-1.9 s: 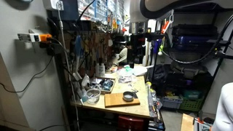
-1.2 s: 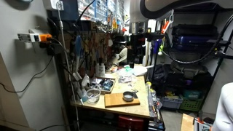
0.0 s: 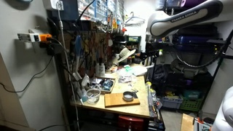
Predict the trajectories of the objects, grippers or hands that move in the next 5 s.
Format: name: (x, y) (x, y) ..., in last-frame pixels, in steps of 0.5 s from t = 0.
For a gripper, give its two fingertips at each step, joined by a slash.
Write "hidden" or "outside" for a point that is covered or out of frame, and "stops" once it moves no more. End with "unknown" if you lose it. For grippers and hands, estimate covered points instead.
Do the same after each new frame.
gripper: (153, 63)/(144, 65) (160, 63)/(151, 65) (160, 64)/(151, 66) (160, 64)/(151, 65) (159, 68)/(150, 69) (157, 74)/(149, 74) (160, 76)/(152, 75) (159, 75)/(152, 75) (157, 78)/(150, 78) (156, 81)/(149, 80) (153, 82)/(147, 82)

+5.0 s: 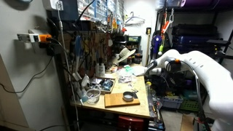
gripper: (153, 82)/(147, 82) (154, 84)/(147, 84) (152, 85)/(147, 84) (151, 86)/(147, 85) (152, 85)/(146, 85) (154, 85)/(148, 85) (154, 85)/(148, 85) stops

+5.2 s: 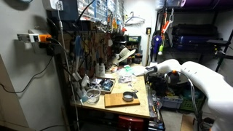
gripper: (152, 87)/(150, 87) (152, 86)/(151, 86) (152, 84)/(151, 84) (152, 80)/(151, 80) (153, 80)/(151, 80) (152, 78)/(151, 78) (153, 76)/(151, 77) (154, 76)/(153, 76) (151, 75)/(149, 76) (137, 77)/(136, 78) (134, 79)/(133, 80)

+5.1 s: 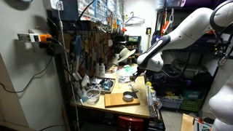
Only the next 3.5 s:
small round brown jar: (132, 78) (130, 78) (125, 81) (123, 86) (121, 88) stops
gripper: (134, 79)/(133, 80) (132, 79)/(131, 80) (127, 81)/(126, 82) (126, 86)/(125, 87) (123, 87)/(123, 89) (124, 85)/(123, 90) (126, 82)/(125, 87) (136, 78)/(133, 83)

